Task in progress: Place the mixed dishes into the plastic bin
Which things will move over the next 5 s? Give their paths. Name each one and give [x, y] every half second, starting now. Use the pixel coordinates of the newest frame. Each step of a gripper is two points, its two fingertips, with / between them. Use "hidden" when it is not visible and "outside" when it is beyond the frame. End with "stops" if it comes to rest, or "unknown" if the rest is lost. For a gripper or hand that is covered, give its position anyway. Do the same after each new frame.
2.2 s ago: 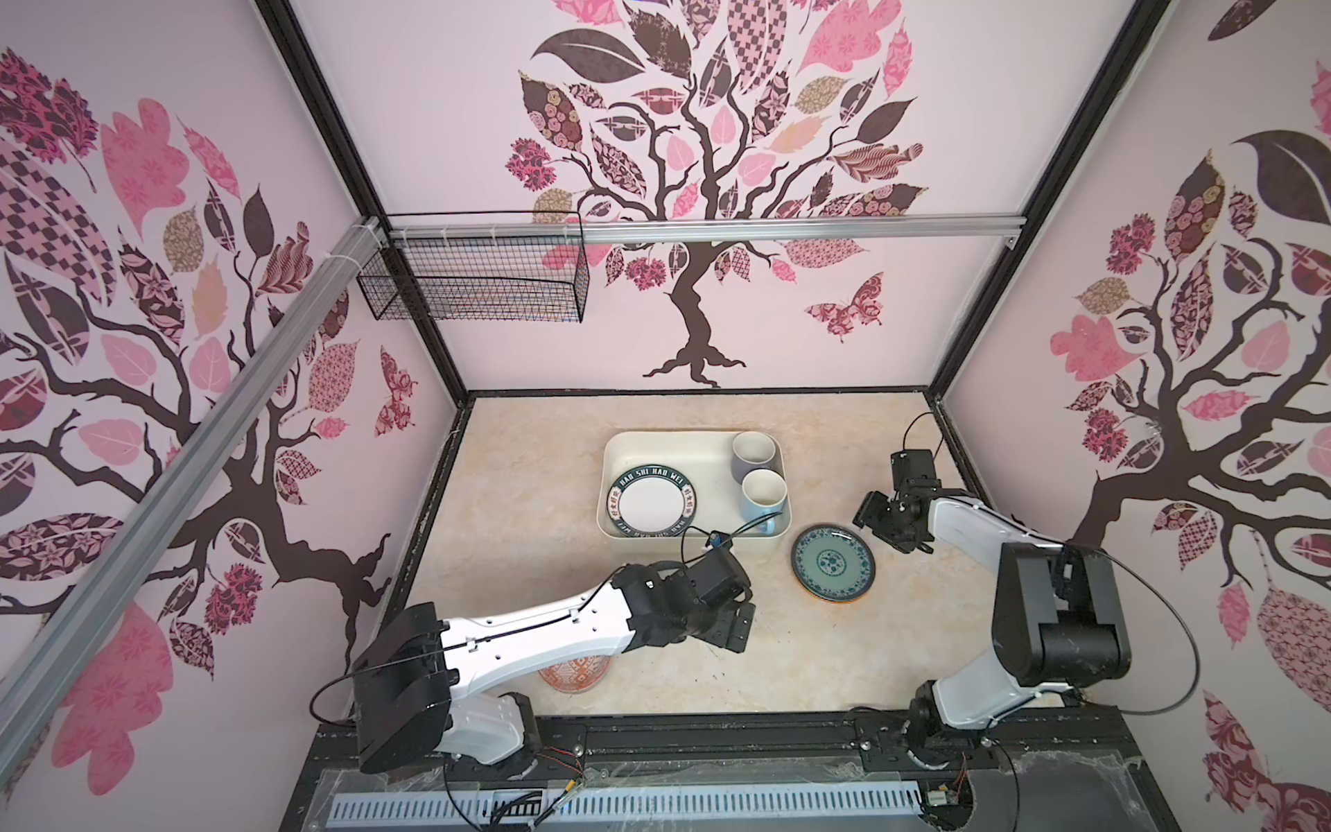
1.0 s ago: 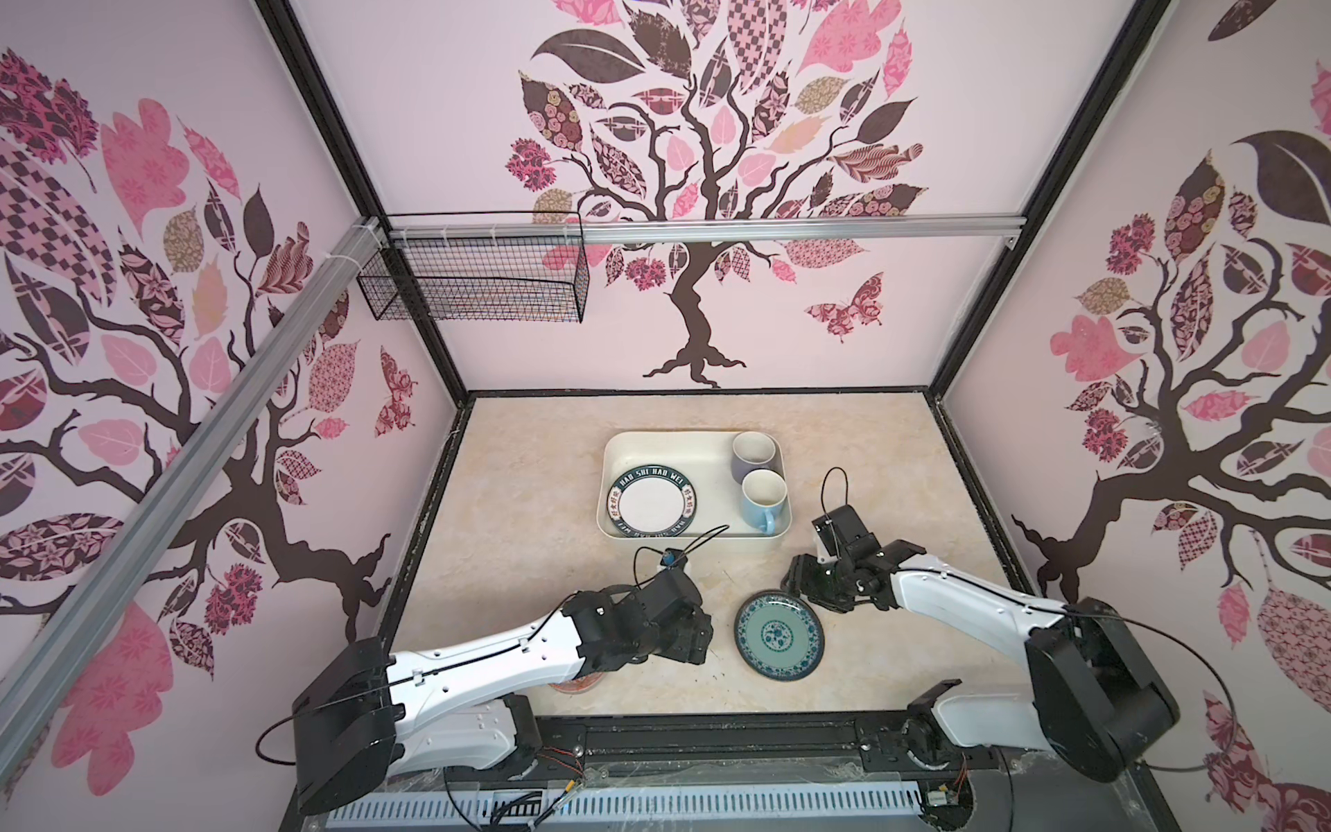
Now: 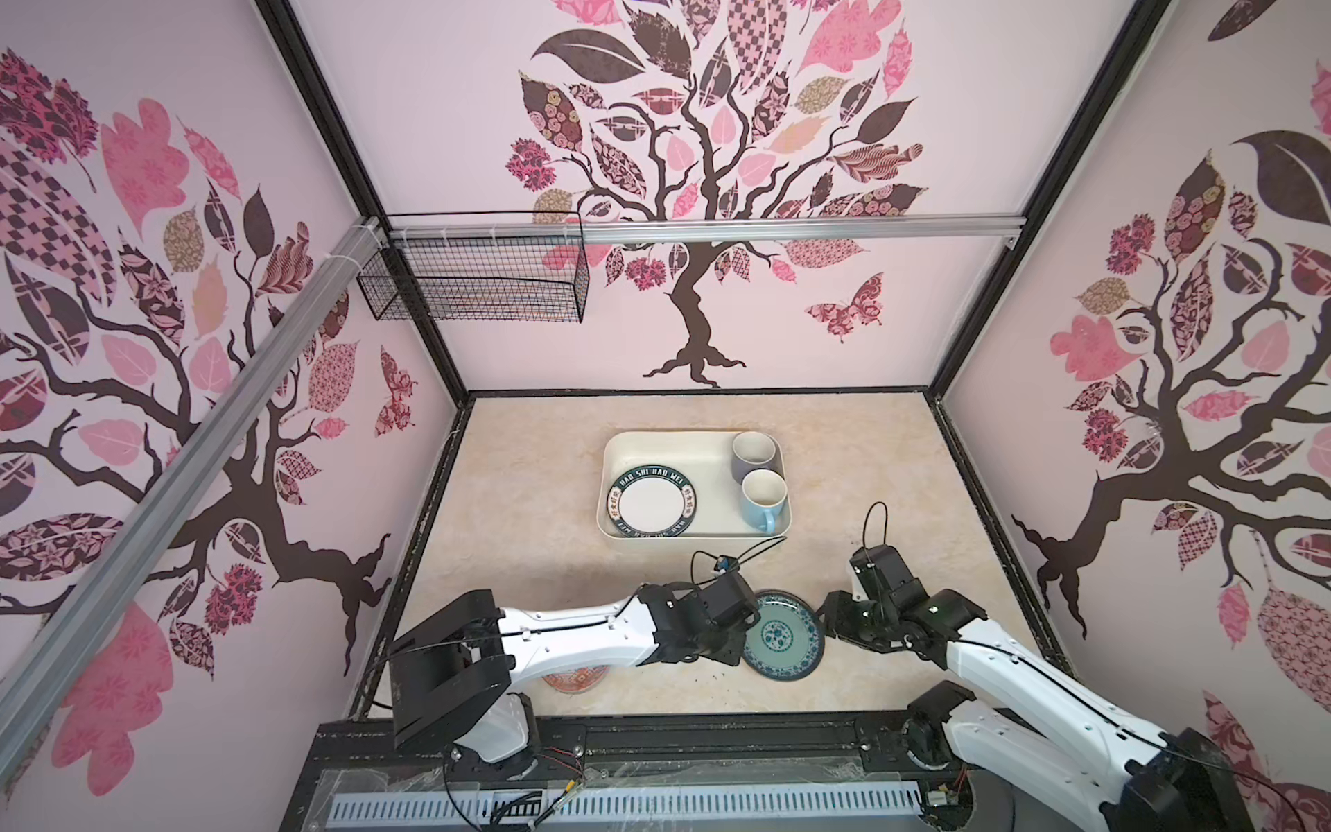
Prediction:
teal patterned plate: [780, 634] [783, 633] [785, 631] [785, 628] [780, 616] [775, 605] [749, 576] [712, 538] [674, 504] [653, 497] [652, 499]
robot's left gripper: [723, 634]/[741, 640] [737, 637]/[738, 638] [739, 638]/[740, 638] [740, 637]/[742, 637] [734, 628]/[743, 631] [700, 605]/[750, 622] [625, 577]/[680, 583] [592, 579]/[647, 579] [569, 572]/[623, 563] stops
robot's right gripper: [814, 619]/[837, 628] [815, 620]/[834, 627] [818, 622]/[828, 625] [817, 620]/[823, 622] [815, 614]/[818, 615] [813, 603]/[816, 604] [805, 578]/[807, 579] [757, 529]/[759, 530] [704, 483]/[706, 483] [683, 482]/[685, 482] [678, 488]/[688, 488]

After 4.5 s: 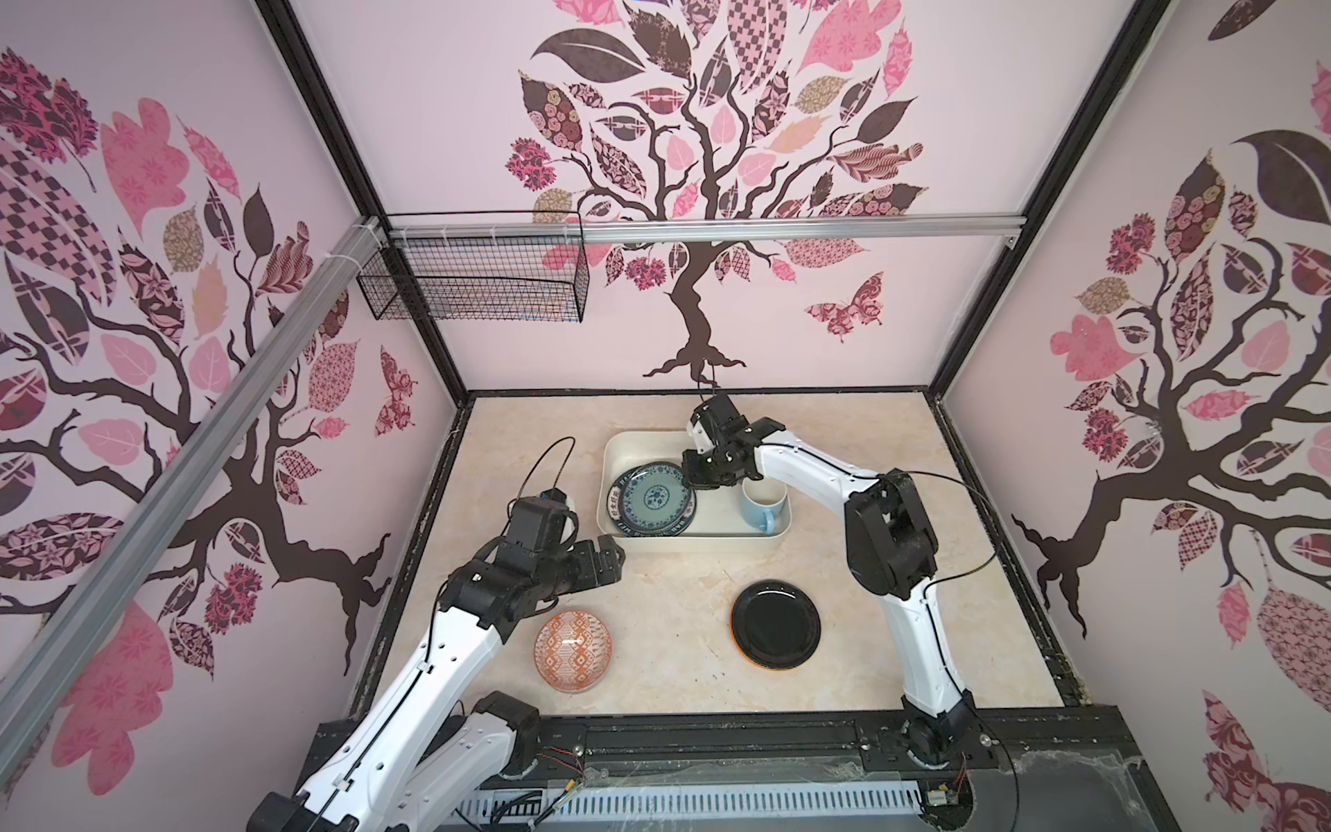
robot's left gripper: [572, 567]/[623, 556] [574, 566]/[624, 554] [577, 565]/[626, 554] [639, 591]/[682, 598] [695, 632]/[726, 643] [720, 623]/[747, 632] [729, 628]/[741, 632] [735, 631]/[738, 632] [741, 631]/[742, 632] [751, 631]/[752, 632] [762, 626]/[763, 626]
robot's right gripper: [683, 482]/[685, 482] [678, 488]/[688, 488] [687, 488]/[701, 487] [760, 508]/[775, 507] [810, 606]/[822, 607] [809, 612]/[822, 614] stops

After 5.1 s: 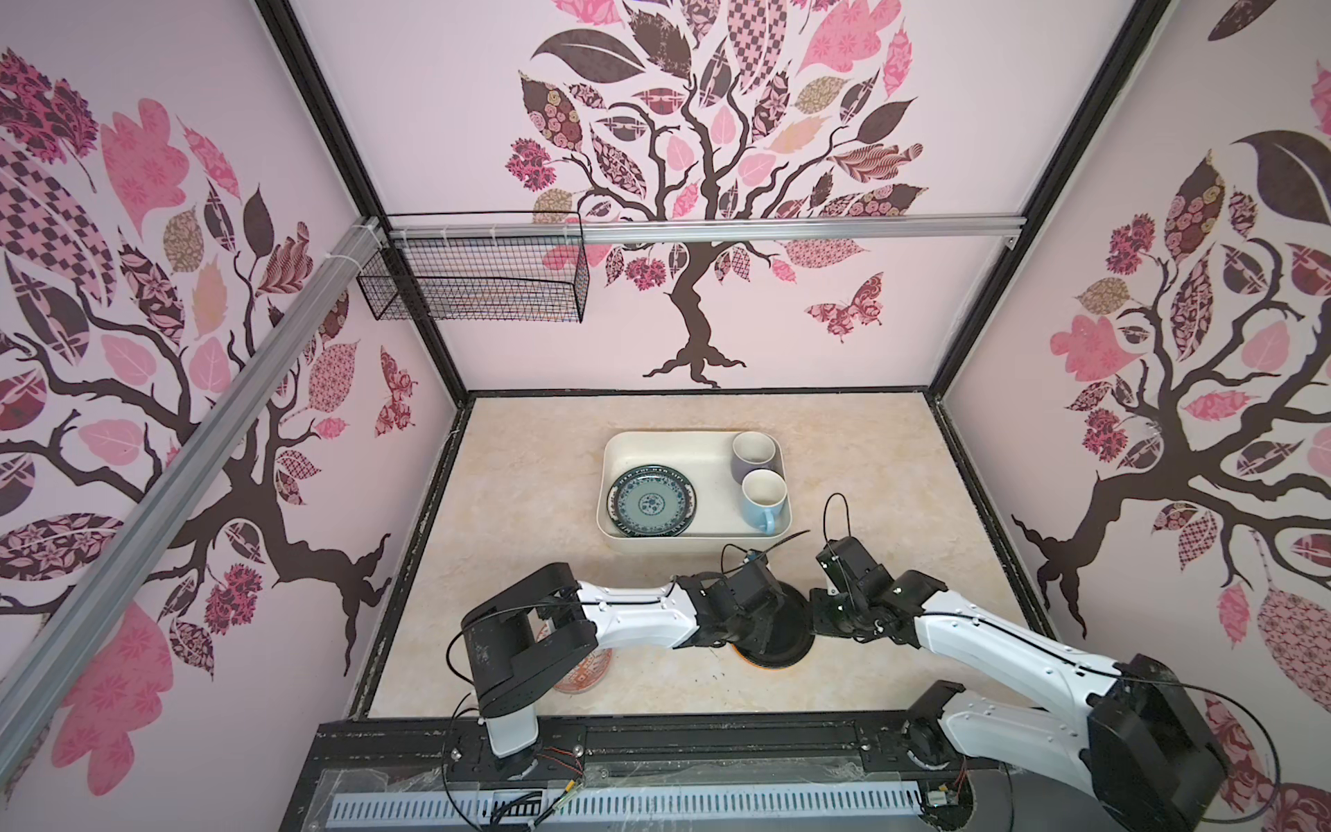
black plate: [772, 622] [768, 612] [761, 603] [750, 591] [723, 555] [679, 505] [654, 493] stops
robot's left gripper: [757, 626]/[760, 627] [724, 594]/[745, 601] [681, 600]/[713, 608] [651, 587]/[692, 594] [592, 576]/[648, 577] [566, 562]/[621, 555] [558, 556]/[611, 545] [561, 554]/[612, 543] [563, 553]/[614, 542] [579, 557]/[628, 550] [650, 603]/[701, 615]
robot's right gripper: [812, 619]/[813, 619] [809, 604]/[810, 604] [802, 599]/[804, 599] [793, 582]/[795, 582] [766, 543]/[767, 544] [716, 492]/[717, 492] [685, 476]/[686, 476] [684, 485]/[685, 485] [679, 482]/[693, 482] [712, 479]/[728, 478] [790, 590]/[807, 591]

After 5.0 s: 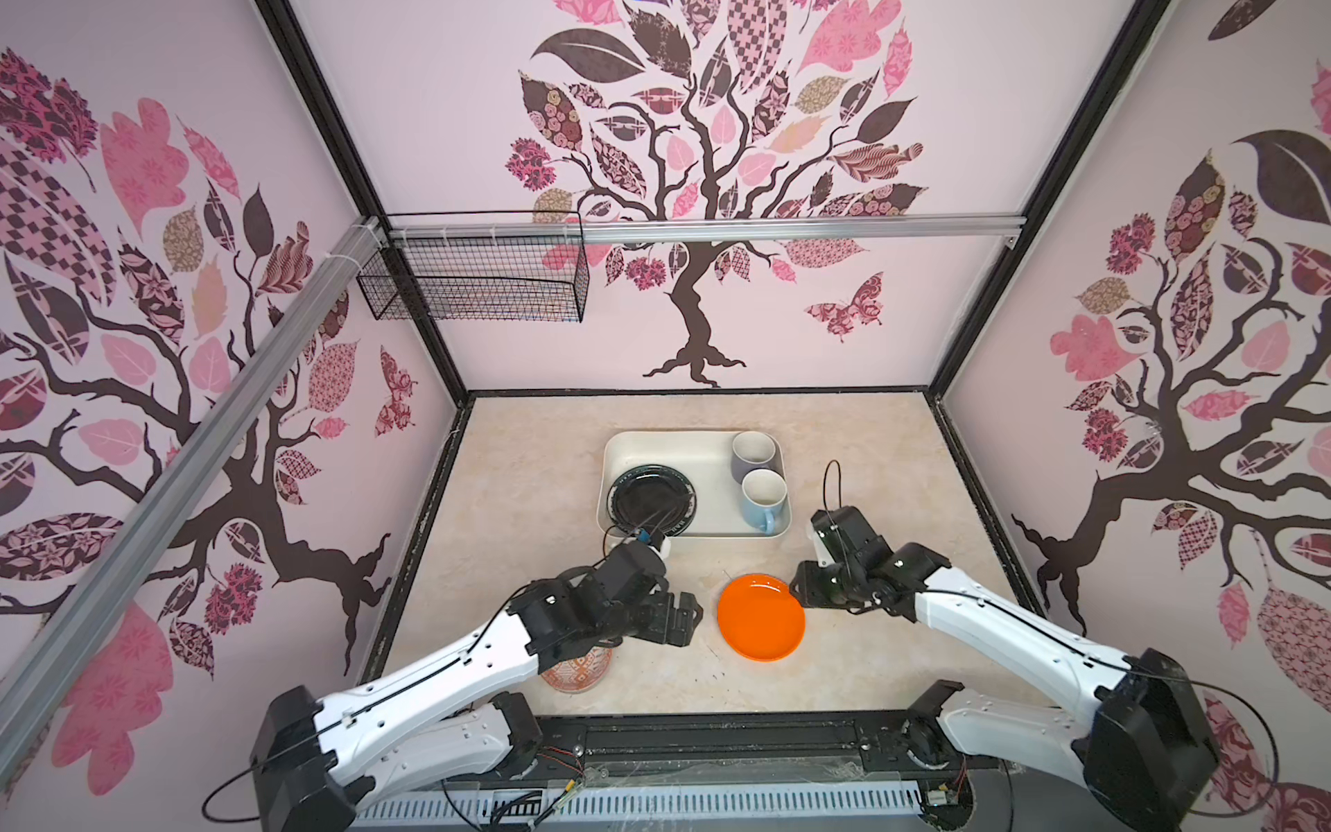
orange plate: [761, 618] [761, 618] [761, 618] [751, 616] [749, 595] [713, 545] [666, 494] [649, 495] stops
robot's left gripper: [650, 603]/[701, 615] [681, 619]/[725, 629] [683, 623]/[726, 632] [671, 615]/[723, 627] [621, 591]/[675, 598] [586, 589]/[642, 593] [568, 582]/[622, 576] [570, 578]/[622, 569] [572, 577]/[623, 568] [563, 576]/[615, 565] [530, 607]/[583, 580]
robot's right gripper: [790, 590]/[807, 591] [798, 624]/[814, 627] [790, 619]/[802, 623] [786, 614]/[788, 615] [789, 592]/[791, 592] [752, 535]/[754, 535] [698, 482]/[700, 482] [679, 484]/[681, 484] [675, 487]/[688, 487] [691, 496]/[708, 495] [720, 560]/[738, 557]

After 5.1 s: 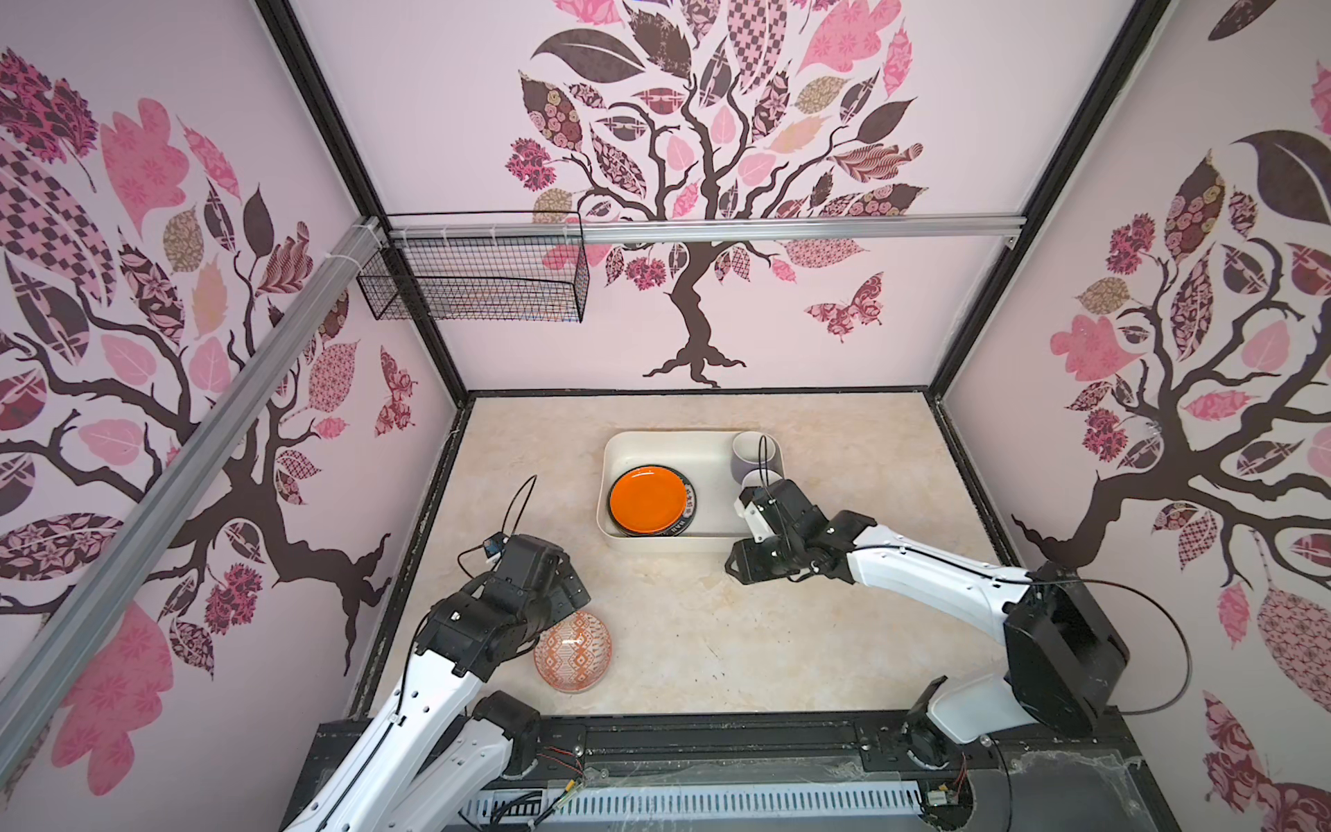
red patterned bowl: [574, 651] [574, 651] [579, 650] [608, 636] [645, 618] [659, 611] [670, 605] [670, 605] [670, 601] [665, 573] [680, 498]
lavender bowl: hidden hidden hidden hidden [646, 623] [660, 617] [672, 612] stops
robot's left gripper: [525, 615]/[577, 584] [527, 643]/[569, 608] [540, 656]/[576, 628] [565, 655]/[593, 634] [619, 622]/[647, 610] [636, 604]/[670, 592] [605, 596]/[658, 581] [574, 612]/[626, 594] [568, 612]/[620, 594] [564, 598]/[618, 582] [564, 574]/[619, 558]
robot's right gripper: [725, 569]/[743, 566] [730, 580]/[747, 576] [728, 581]/[745, 577] [729, 582]/[745, 579] [741, 592]/[758, 588] [741, 592]/[760, 589] [703, 600]/[721, 594] [699, 598]/[704, 597] [700, 586]/[701, 586] [696, 557]/[698, 557] [713, 488]/[715, 488]

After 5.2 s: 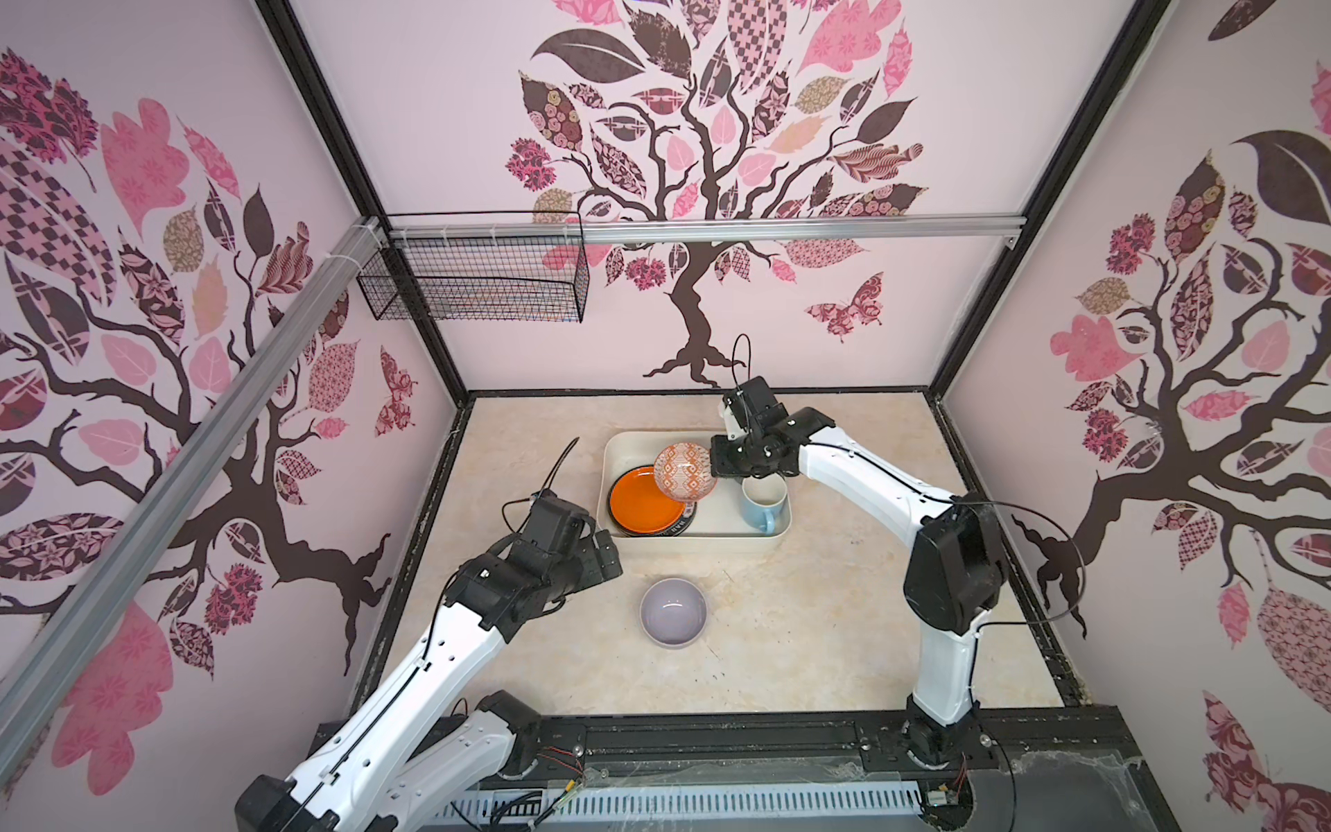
robot's left gripper: [562, 570]/[616, 551] [572, 558]/[623, 540] [577, 555]/[627, 536] [579, 551]/[628, 532] [580, 552]/[629, 533] [580, 553]/[629, 534] [583, 553]/[632, 534] [585, 560]/[630, 541] [581, 569]/[623, 549] stops
robot's right gripper: [714, 464]/[716, 464] [716, 437]/[717, 438] [722, 452]/[724, 452] [728, 451]/[729, 451] [718, 450]/[733, 451] [715, 449]/[733, 450] [716, 445]/[737, 446] [716, 456]/[737, 454] [685, 469]/[700, 466] [680, 475]/[688, 472] [687, 474]/[691, 473]

